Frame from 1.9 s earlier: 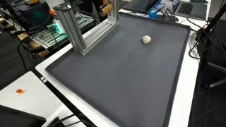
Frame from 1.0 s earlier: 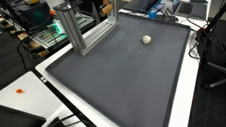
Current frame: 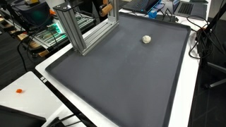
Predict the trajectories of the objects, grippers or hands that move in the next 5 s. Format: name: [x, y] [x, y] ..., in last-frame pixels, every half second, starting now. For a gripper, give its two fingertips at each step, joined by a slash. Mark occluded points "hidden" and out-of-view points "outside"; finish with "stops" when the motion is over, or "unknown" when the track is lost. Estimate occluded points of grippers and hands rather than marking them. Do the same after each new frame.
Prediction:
wooden dough roller: [106, 7] [105, 7] [105, 7] [107, 6] [113, 4] [119, 2] [128, 7] [138, 15] [147, 22] [150, 29] [151, 33]
robot gripper: outside outside outside outside outside outside outside outside [145, 8]/[153, 5] [148, 15]/[157, 13] [149, 18]/[158, 16]

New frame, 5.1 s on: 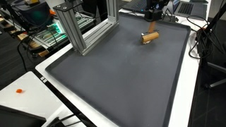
wooden dough roller: [151, 33] [147, 31] [145, 30] [146, 32] [147, 32] [148, 31] [148, 32] [150, 33] [152, 34] [156, 34] [160, 35]
white dough: [147, 40] [145, 40] [145, 40] [147, 41] [149, 41] [149, 41] [150, 41] [152, 41] [154, 42] stops
robot gripper: [149, 18]/[158, 17] [146, 18]/[155, 17] [144, 19]/[152, 17] [145, 20]/[153, 17] [147, 21]/[154, 18] [149, 19]/[154, 16] [150, 19]/[154, 15] [153, 20]/[156, 17] [155, 22]/[158, 18] [159, 21]/[162, 17] [162, 22]/[164, 18]

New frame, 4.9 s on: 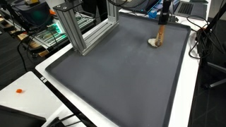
wooden dough roller: [160, 35] [158, 36] [147, 36] [150, 36] [155, 35] [155, 35] [155, 34] [155, 34] [156, 35] [157, 35] [159, 37]
robot gripper: [162, 22]/[164, 18] [160, 23]/[162, 19] [150, 24]/[153, 20] [152, 23]/[156, 20] [155, 22]/[160, 19] [154, 22]/[161, 19] [154, 21]/[162, 19] [154, 21]/[162, 19] [154, 21]/[163, 19] [155, 22]/[164, 19] [157, 24]/[166, 21]

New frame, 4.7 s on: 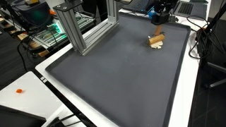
wooden dough roller: [157, 35] [160, 39] [161, 40] [159, 38] [156, 36] [154, 35] [152, 34] [152, 34] [154, 36] [156, 37] [158, 39]
robot gripper: [155, 22]/[164, 19] [158, 25]/[167, 22] [159, 25]/[169, 23] [158, 24]/[167, 21] [155, 22]/[164, 19] [154, 21]/[163, 19] [153, 21]/[161, 19] [152, 21]/[161, 19] [154, 22]/[163, 20] [156, 23]/[165, 21] [157, 25]/[167, 22]

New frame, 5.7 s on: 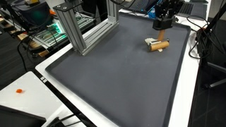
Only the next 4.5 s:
wooden dough roller: [159, 41] [158, 39] [156, 37] [150, 32] [147, 30] [145, 30] [145, 28] [143, 22] [139, 13] [130, 8]
robot gripper: [157, 27]/[168, 25] [156, 25]/[166, 23] [155, 23]/[164, 21] [150, 20]/[159, 18] [147, 19]/[156, 17] [147, 19]/[155, 17] [145, 17]/[153, 14] [142, 10]/[151, 8] [139, 1]/[147, 0] outside

